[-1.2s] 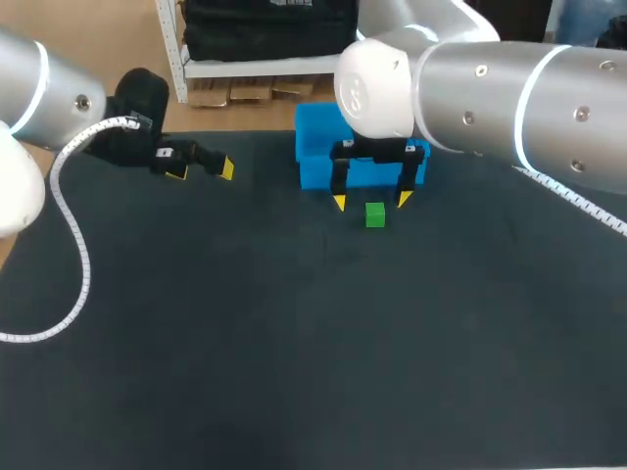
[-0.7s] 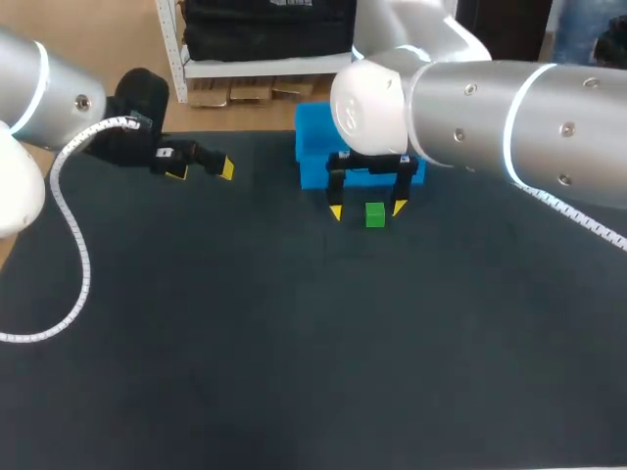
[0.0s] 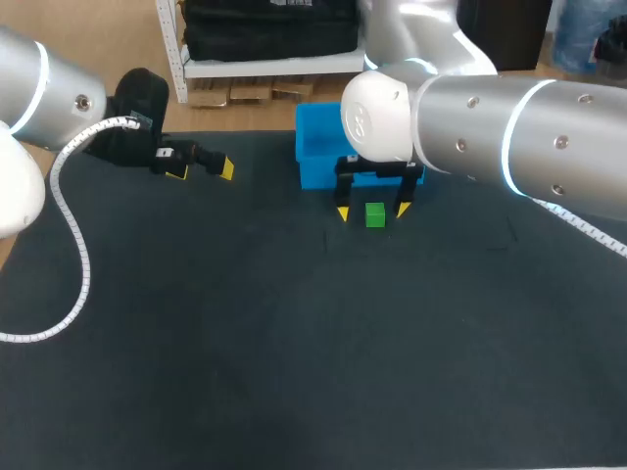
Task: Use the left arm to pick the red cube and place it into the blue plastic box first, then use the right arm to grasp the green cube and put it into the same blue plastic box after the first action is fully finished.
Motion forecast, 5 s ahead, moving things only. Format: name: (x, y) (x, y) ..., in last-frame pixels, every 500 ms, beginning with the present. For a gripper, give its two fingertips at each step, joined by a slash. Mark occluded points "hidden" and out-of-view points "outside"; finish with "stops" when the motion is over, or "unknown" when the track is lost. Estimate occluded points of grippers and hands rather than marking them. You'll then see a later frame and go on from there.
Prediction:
green cube: (375, 214) (375, 214) (375, 214) (375, 214) (374, 215) (379, 205) (380, 190) (383, 164) (386, 135) (390, 110) (391, 101)
robot's right gripper: (347, 220)/(396, 215) (346, 221)/(394, 216) (349, 220)/(397, 217) (349, 222)/(397, 219) (363, 224)/(380, 223) (369, 214)/(386, 212) (369, 198)/(387, 197) (373, 174)/(391, 173) (373, 142)/(391, 140) (379, 118)/(397, 115) (379, 106)/(396, 103)

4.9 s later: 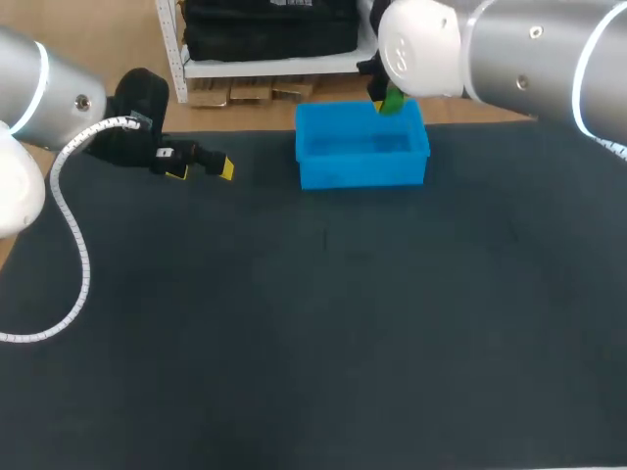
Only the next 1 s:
green cube: (392, 102) (390, 99) (380, 93)
robot's right gripper: (379, 109)/(396, 105) (378, 106)/(394, 102) (367, 102)/(383, 97)

